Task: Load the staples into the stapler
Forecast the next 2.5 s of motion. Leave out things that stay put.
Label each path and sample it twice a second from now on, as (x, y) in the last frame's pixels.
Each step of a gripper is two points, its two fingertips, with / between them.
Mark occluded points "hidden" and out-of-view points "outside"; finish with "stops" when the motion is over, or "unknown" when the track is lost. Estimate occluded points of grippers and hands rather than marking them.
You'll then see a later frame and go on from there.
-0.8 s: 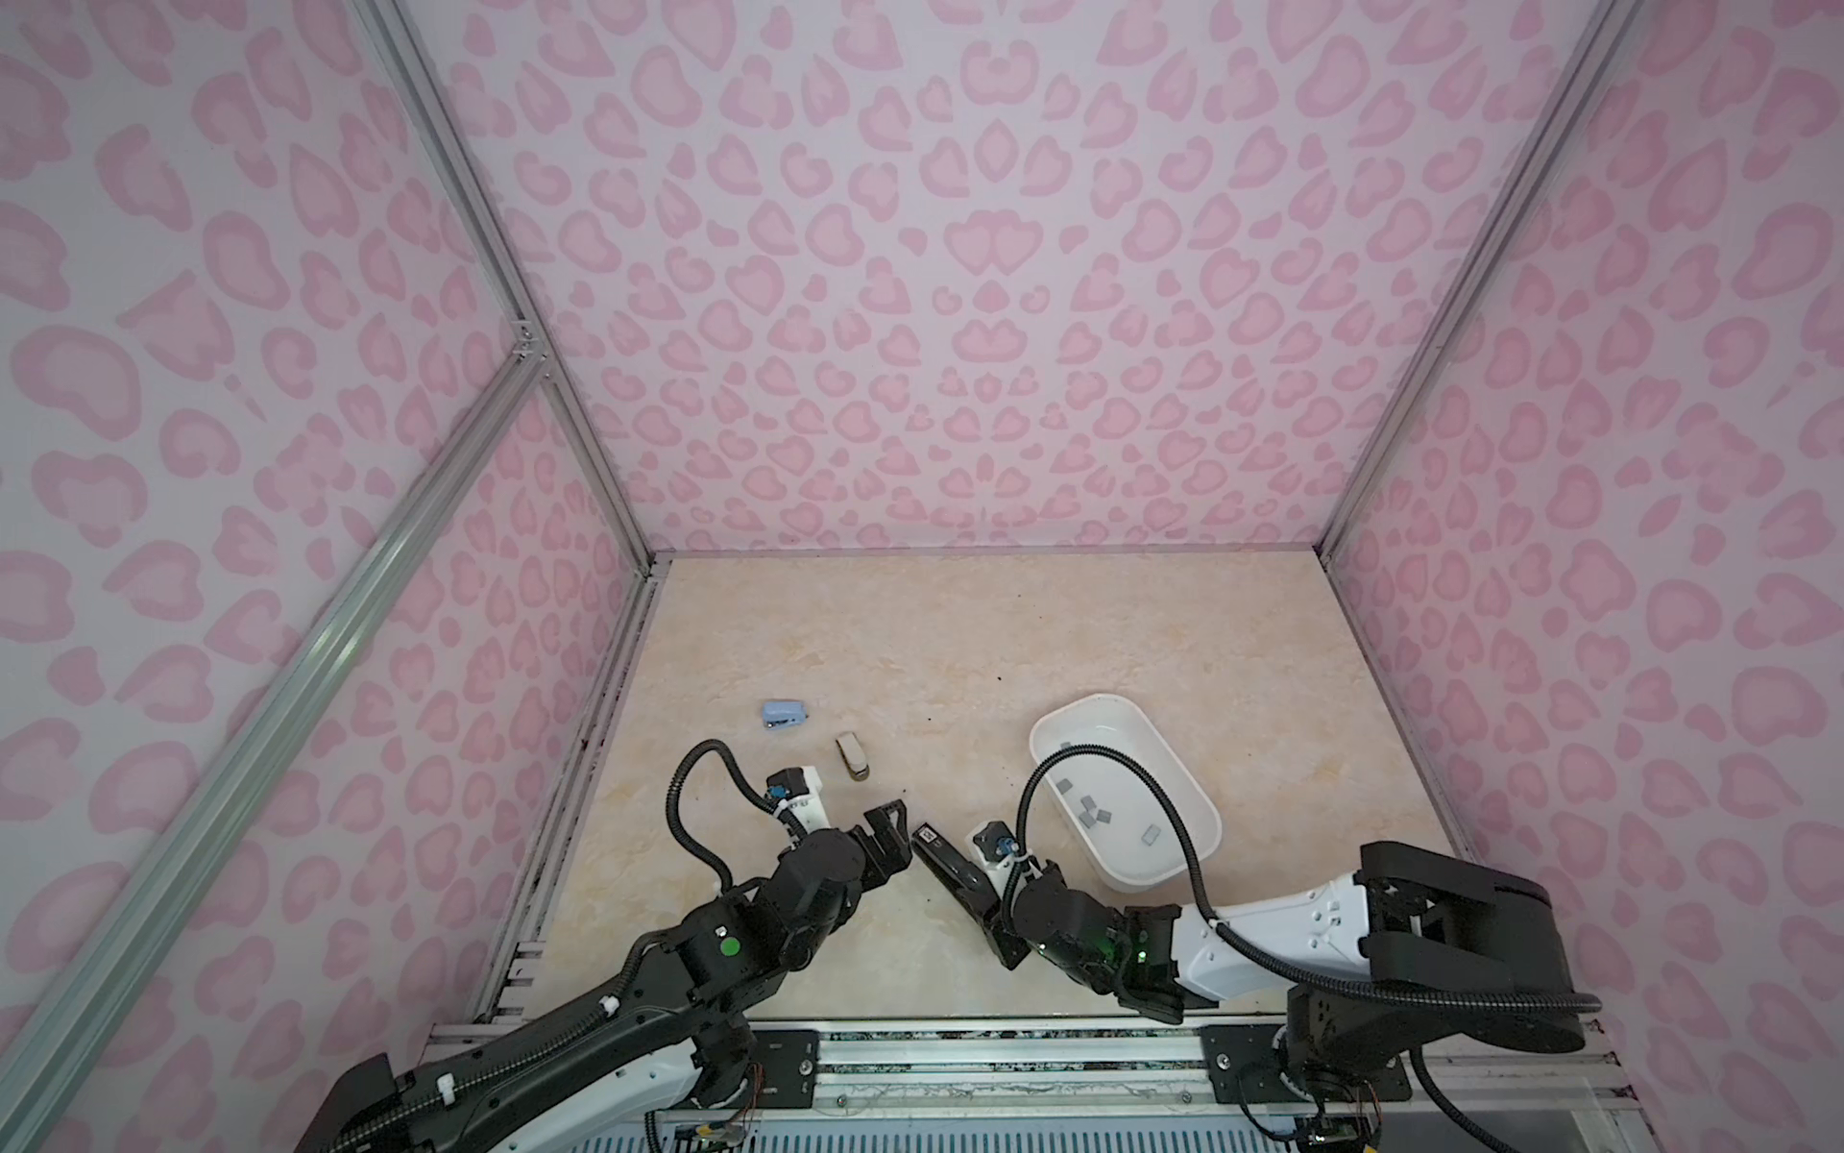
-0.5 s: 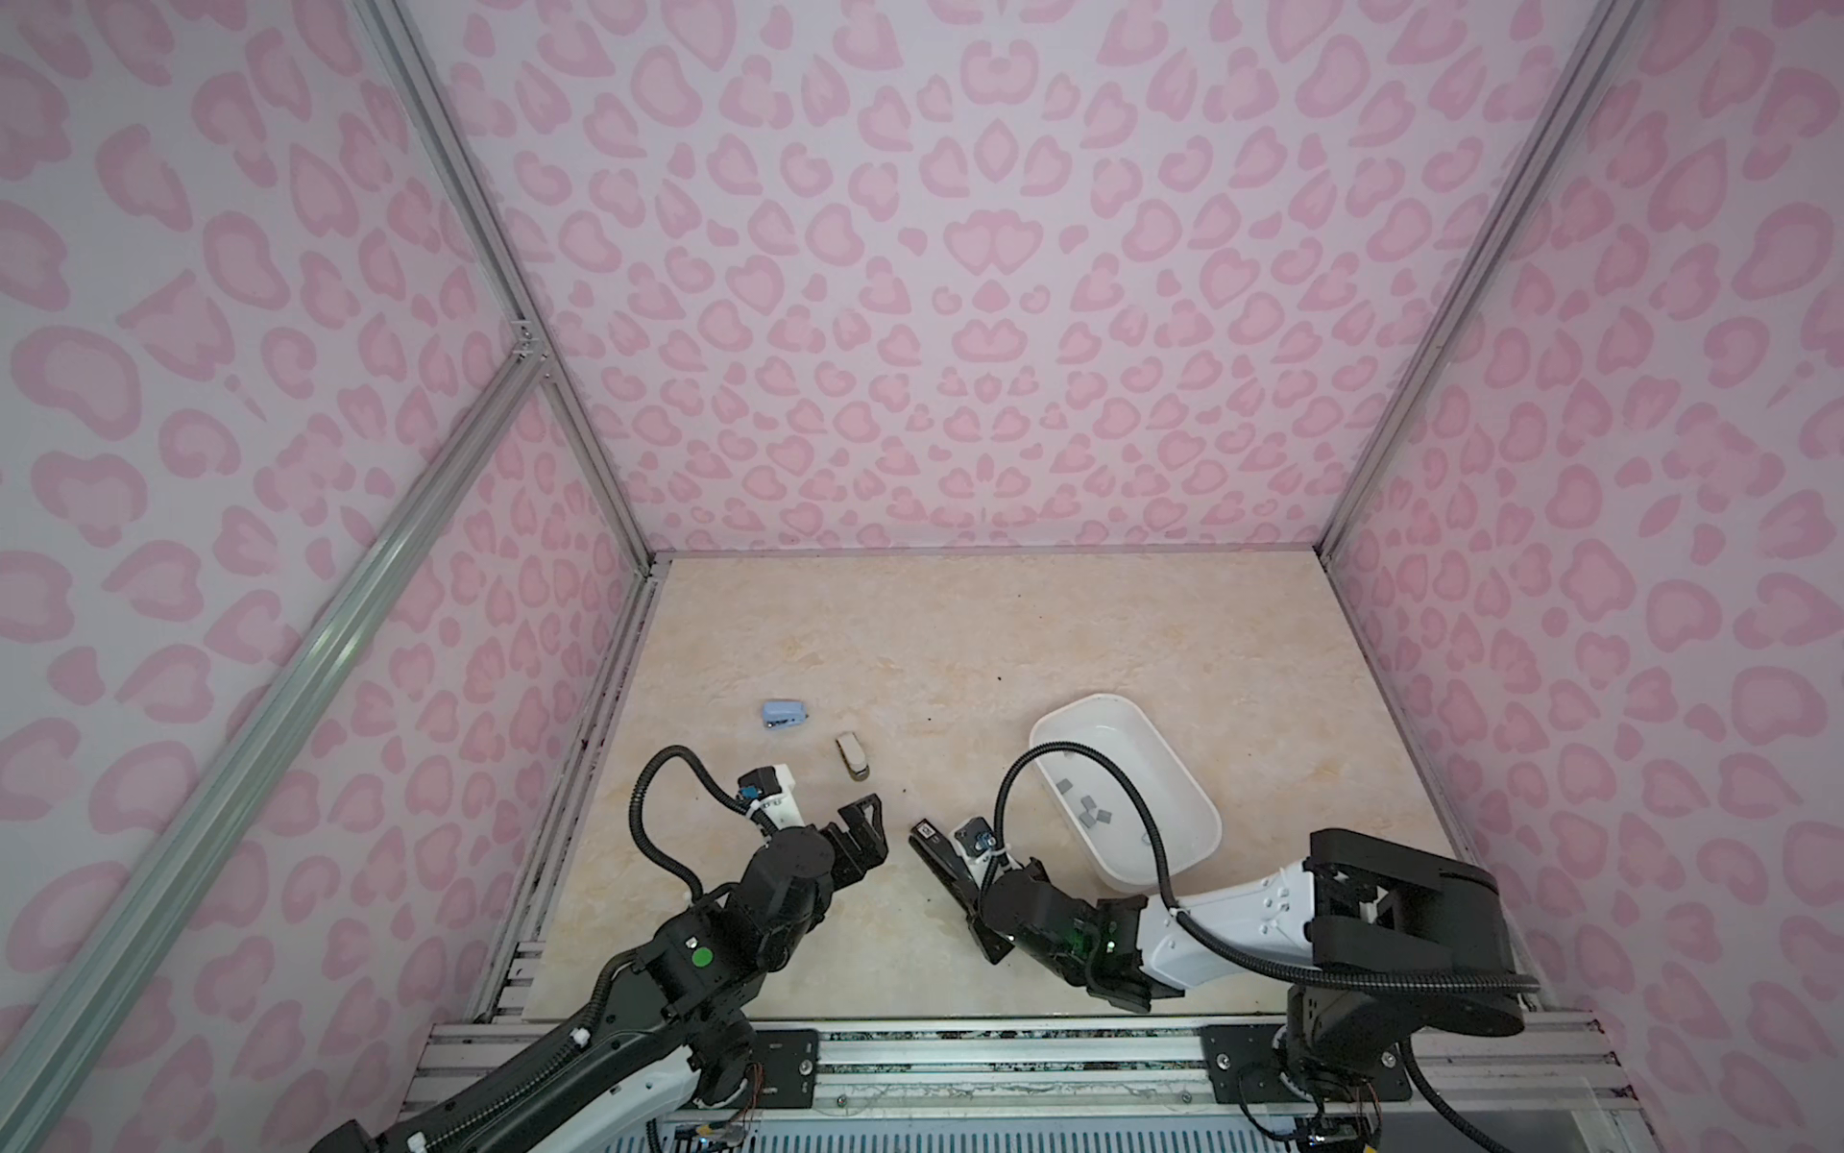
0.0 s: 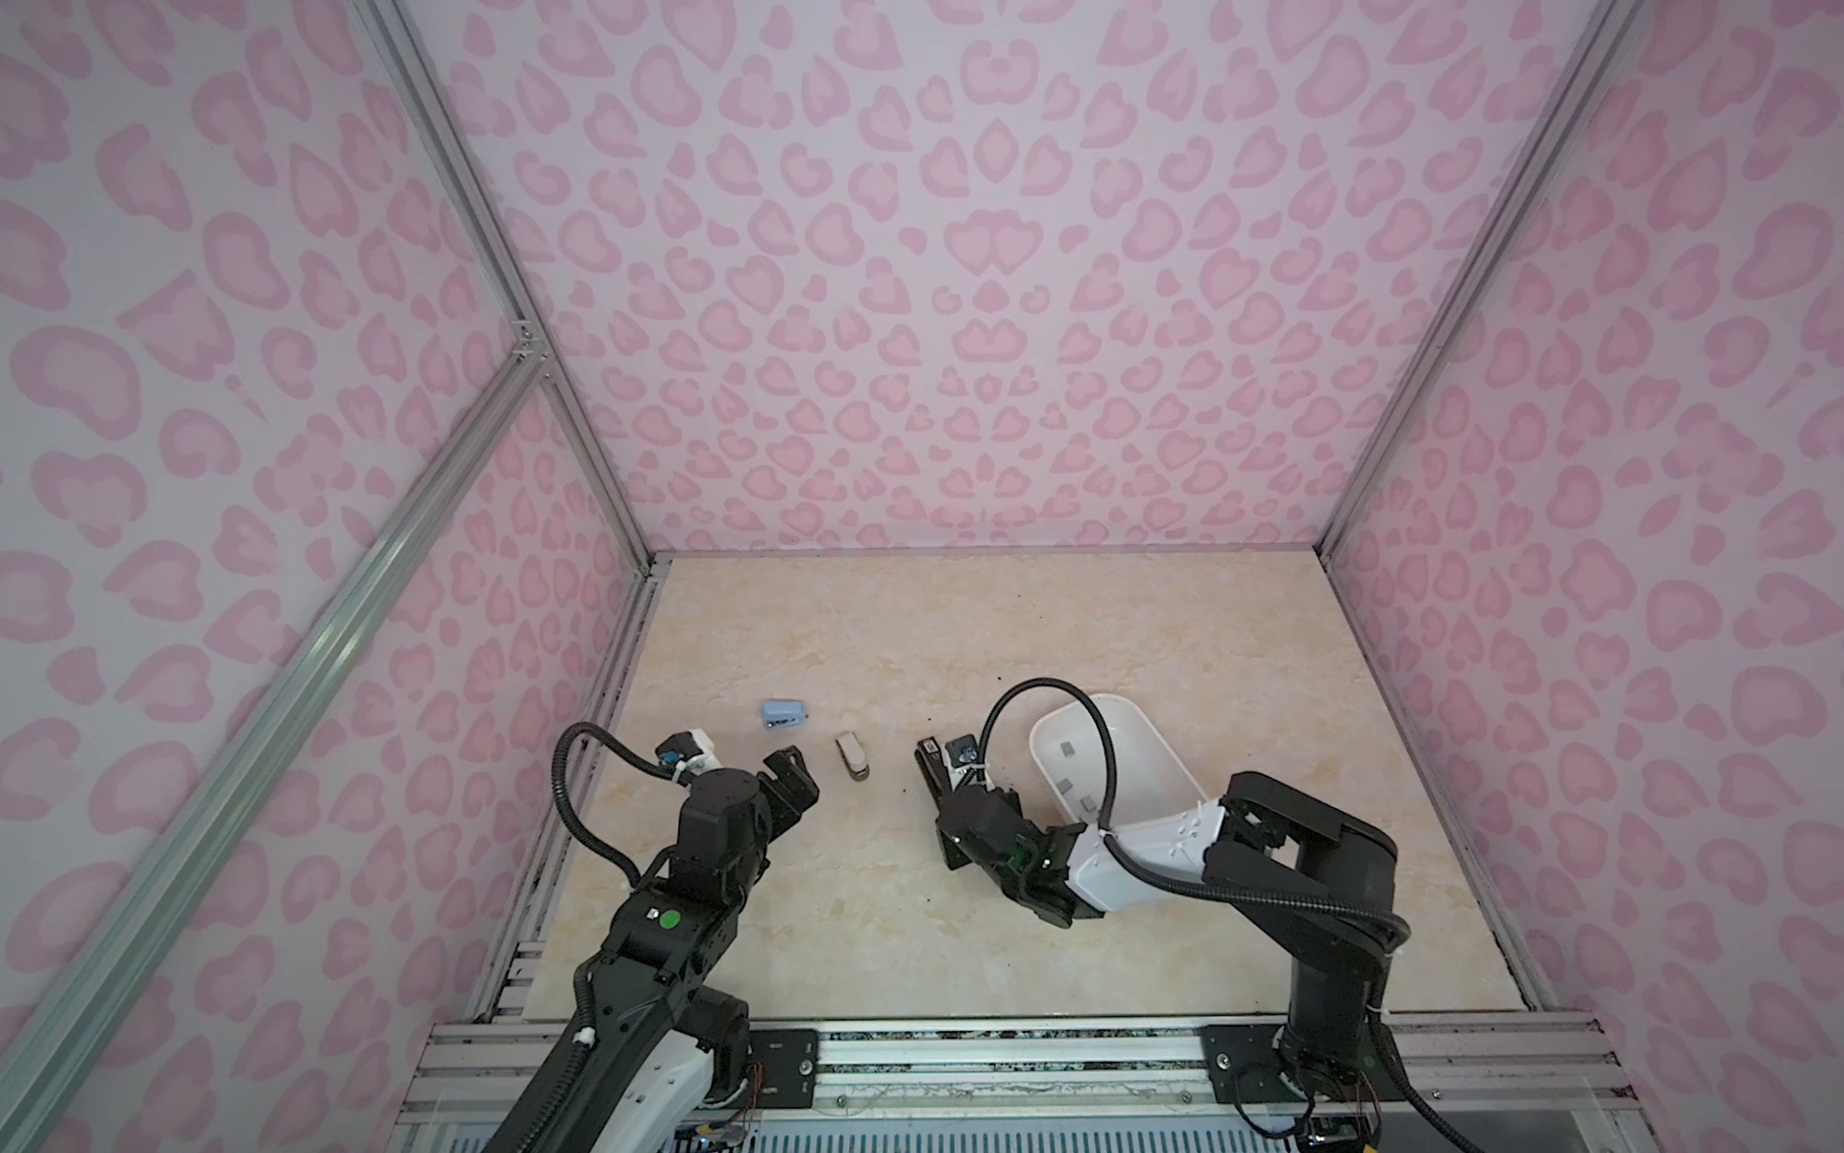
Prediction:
black stapler: (942, 790) (919, 755) stops
robot's left gripper: (739, 793)/(796, 750) (701, 753)/(766, 709) (680, 755)/(755, 735) (691, 723)/(768, 711) (700, 716)/(772, 705) (702, 711)/(774, 701)
robot's right gripper: (943, 801)/(959, 795) (909, 755)/(946, 742) (1138, 648)/(1219, 659) (1236, 720)/(1312, 733) (1217, 701)/(1289, 708) (1215, 697)/(1288, 703)

